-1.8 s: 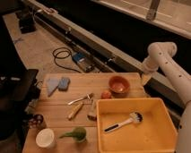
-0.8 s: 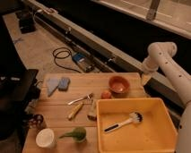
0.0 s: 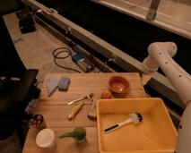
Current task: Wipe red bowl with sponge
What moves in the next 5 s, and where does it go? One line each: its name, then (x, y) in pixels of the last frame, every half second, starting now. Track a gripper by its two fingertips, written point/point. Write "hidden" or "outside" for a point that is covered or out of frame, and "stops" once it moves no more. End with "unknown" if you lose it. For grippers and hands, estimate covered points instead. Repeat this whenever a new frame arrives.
robot's right gripper: (140, 86)/(138, 71) (135, 84)/(130, 69) (119, 85)/(111, 71) (112, 87)/(104, 73) (113, 85)/(104, 72) (102, 78)/(90, 67) (89, 75)/(74, 67) (79, 78)/(63, 72) (81, 79)/(66, 72) (81, 82)/(66, 76) (73, 84)/(58, 79)

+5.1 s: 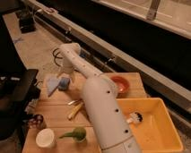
blue sponge: (64, 84) (64, 84) (63, 84) (65, 82) (74, 78) (87, 75) (99, 78) (103, 81) (105, 81) (118, 81) (121, 80)
robot's right gripper: (72, 85)/(57, 80) (70, 87)/(55, 83) (66, 88)/(57, 86) (64, 85)/(63, 85) (73, 81)/(72, 80) (85, 77)/(85, 76) (95, 79)/(95, 78) (99, 83)/(99, 83) (102, 82)/(101, 82) (115, 81)/(114, 80) (116, 80)/(116, 79)

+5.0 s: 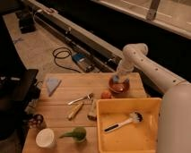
blue sponge: (121, 80) (120, 81) (120, 83) (122, 83) (120, 83) (118, 86) (122, 86) (122, 82) (117, 82) (119, 85) (121, 82)
robot's right gripper: (116, 80)/(116, 79) (115, 81)/(115, 80) (116, 85)/(116, 84) (120, 84)/(120, 83) (115, 82)/(115, 82) (112, 86)/(112, 85) (119, 87)/(119, 86) (118, 81)/(118, 80) (111, 82)/(111, 81) (115, 86)/(114, 85) (118, 81)/(117, 80)

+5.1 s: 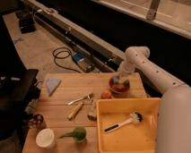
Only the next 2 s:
blue sponge: (121, 81) (117, 82) (119, 84) (120, 83) (118, 82)
robot's right gripper: (117, 81)/(116, 80) (111, 82)/(110, 81) (116, 86)/(116, 85) (116, 82)/(115, 81) (112, 81)/(112, 80)

